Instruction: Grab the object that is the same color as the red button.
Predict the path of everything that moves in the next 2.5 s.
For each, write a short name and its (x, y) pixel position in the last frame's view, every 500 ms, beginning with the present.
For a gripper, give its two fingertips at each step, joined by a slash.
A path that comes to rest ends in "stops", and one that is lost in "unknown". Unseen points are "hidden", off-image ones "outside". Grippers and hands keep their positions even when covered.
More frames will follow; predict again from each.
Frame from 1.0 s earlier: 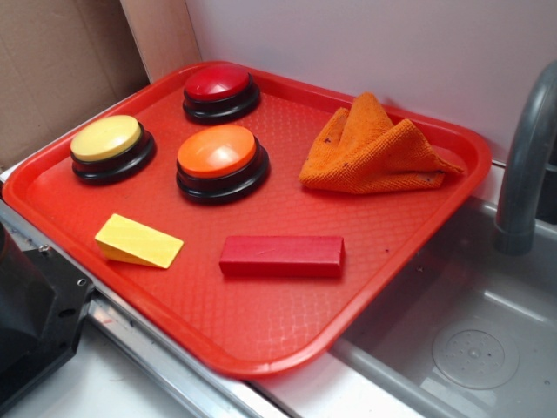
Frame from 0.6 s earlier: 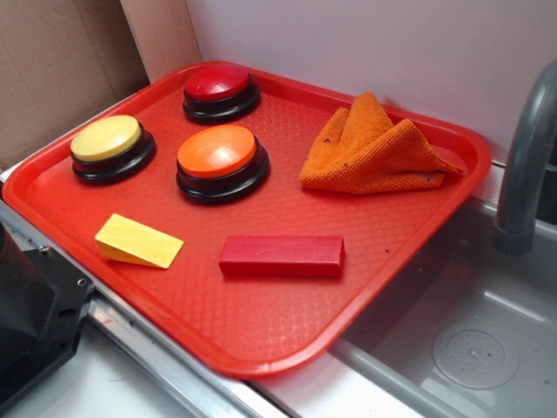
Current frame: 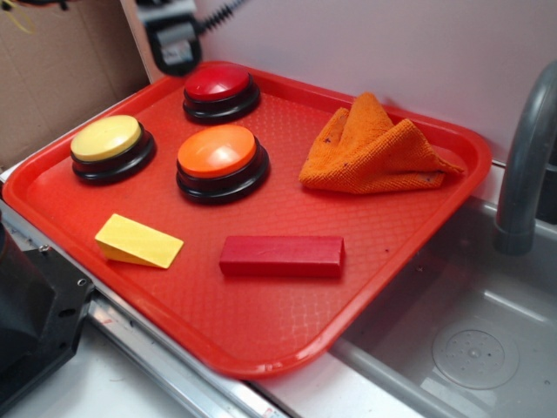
red rectangular block: (282, 256) (282, 256) (282, 256) (282, 256) (257, 211) (198, 106)
robot's right gripper: (184, 43)/(191, 87) (254, 170)/(243, 224) (277, 224)/(263, 283) (293, 248)/(283, 307) (274, 239)/(270, 282) (196, 122)/(212, 157)

